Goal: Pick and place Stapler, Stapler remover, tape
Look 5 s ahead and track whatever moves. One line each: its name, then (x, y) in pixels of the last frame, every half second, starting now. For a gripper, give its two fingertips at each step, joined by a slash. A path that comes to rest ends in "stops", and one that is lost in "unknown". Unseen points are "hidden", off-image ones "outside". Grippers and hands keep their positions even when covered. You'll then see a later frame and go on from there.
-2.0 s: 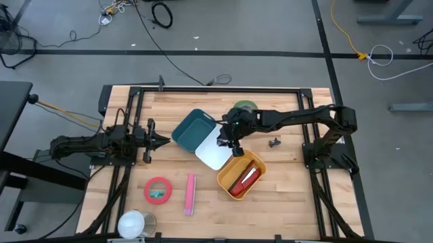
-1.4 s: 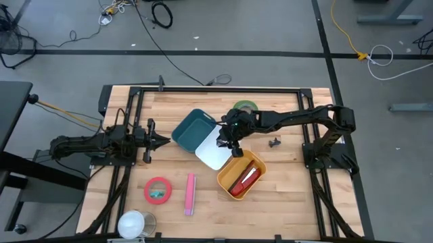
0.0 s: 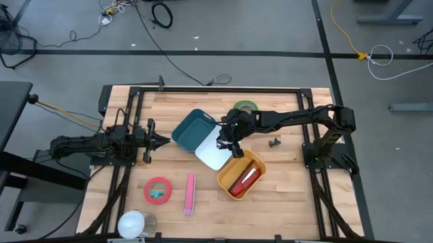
robot's right gripper: (220, 149)/(217, 141) (220, 151)/(217, 139) (220, 151)/(217, 139) (226, 141)/(224, 128) (240, 139)/(238, 126) (259, 138)/(257, 126) (274, 142)/(271, 131) (279, 145)/(276, 133) (278, 147)/(275, 136) stops

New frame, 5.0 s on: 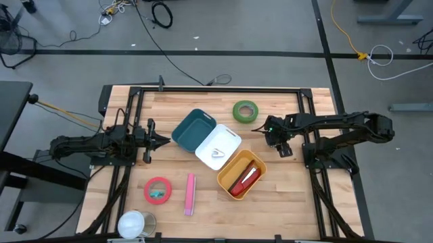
robot's right gripper: (275, 147)/(273, 137) (275, 145)/(273, 138) (275, 145)/(273, 138) (269, 140)/(268, 133) (259, 131)/(258, 123) (256, 130)/(254, 123) (240, 128)/(239, 120) (235, 133)/(232, 126) (230, 145)/(227, 138) (228, 149)/(224, 142) (227, 149)/(224, 143)

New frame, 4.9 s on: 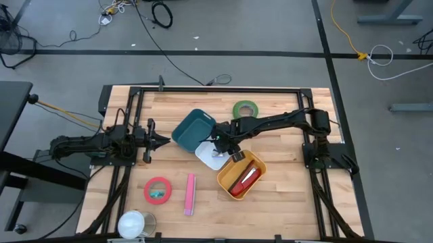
robot's right gripper: (227, 150)/(224, 143) (226, 146)/(223, 140) (226, 147)/(223, 138) (226, 146)/(223, 135) (232, 132)/(230, 120) (239, 120)/(237, 108) (247, 121)/(245, 110) (249, 123)/(247, 112) (248, 122)/(247, 112) (249, 126)/(247, 116) (248, 125)/(247, 117)

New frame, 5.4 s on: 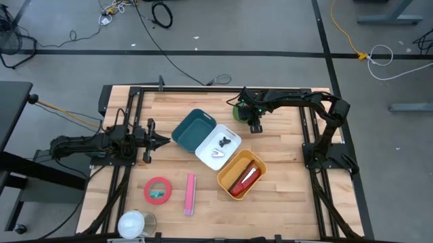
green tape roll: (245, 111) (245, 111) (245, 110) (239, 106) (224, 106) (217, 107) (210, 101) (208, 105) (206, 107) (202, 123) (202, 123)
robot's right gripper: (248, 123)/(247, 118) (248, 122)/(248, 119) (248, 121)/(247, 117) (240, 116)/(240, 112) (227, 119)/(226, 115) (220, 122)/(219, 117) (213, 116)/(212, 112) (210, 120)/(209, 116) (210, 123)/(209, 118) (210, 137)/(207, 133) (209, 137)/(207, 132)

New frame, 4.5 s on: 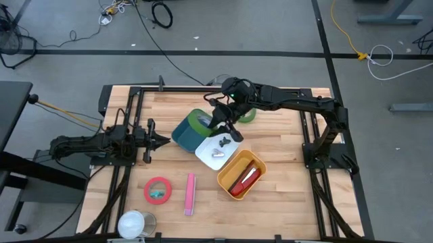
green tape roll: (202, 123) (202, 123) (201, 122) (201, 122) (201, 122) (201, 126) (203, 135) (208, 141) (212, 143) stops
robot's left gripper: (171, 140)/(170, 142) (171, 140)/(170, 142) (170, 140)/(170, 142) (166, 134)/(166, 135) (169, 129)/(169, 131) (179, 123)/(178, 129) (186, 120)/(184, 132) (194, 126)/(191, 138) (194, 126)/(189, 139) (198, 130)/(192, 143) (204, 131)/(200, 144)
robot's right gripper: (210, 137)/(207, 133) (209, 137)/(207, 132) (207, 135)/(205, 131) (208, 136)/(205, 131) (208, 136)/(205, 131) (209, 139)/(207, 135) (216, 146)/(212, 143) (221, 149)/(217, 147) (227, 148)/(222, 147) stops

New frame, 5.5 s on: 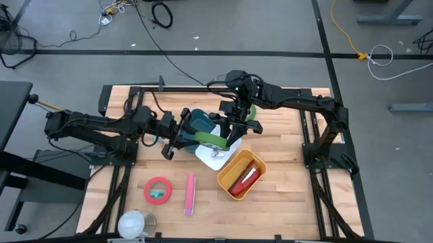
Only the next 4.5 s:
green tape roll: (212, 142) (212, 142) (212, 142) (212, 142) (214, 137) (215, 131) (209, 128) (201, 126) (194, 124) (190, 126)
robot's left gripper: (203, 135)/(200, 142) (203, 135)/(200, 142) (203, 135)/(200, 142) (203, 135)/(200, 142) (205, 133)/(203, 139) (206, 126)/(205, 132) (203, 116)/(203, 120) (194, 118)/(196, 122) (187, 121)/(190, 125) (184, 122)/(187, 125)
robot's right gripper: (227, 147)/(222, 146) (227, 147)/(222, 146) (227, 147)/(221, 145) (232, 140)/(221, 137) (237, 118)/(227, 116) (239, 115)/(230, 112) stops

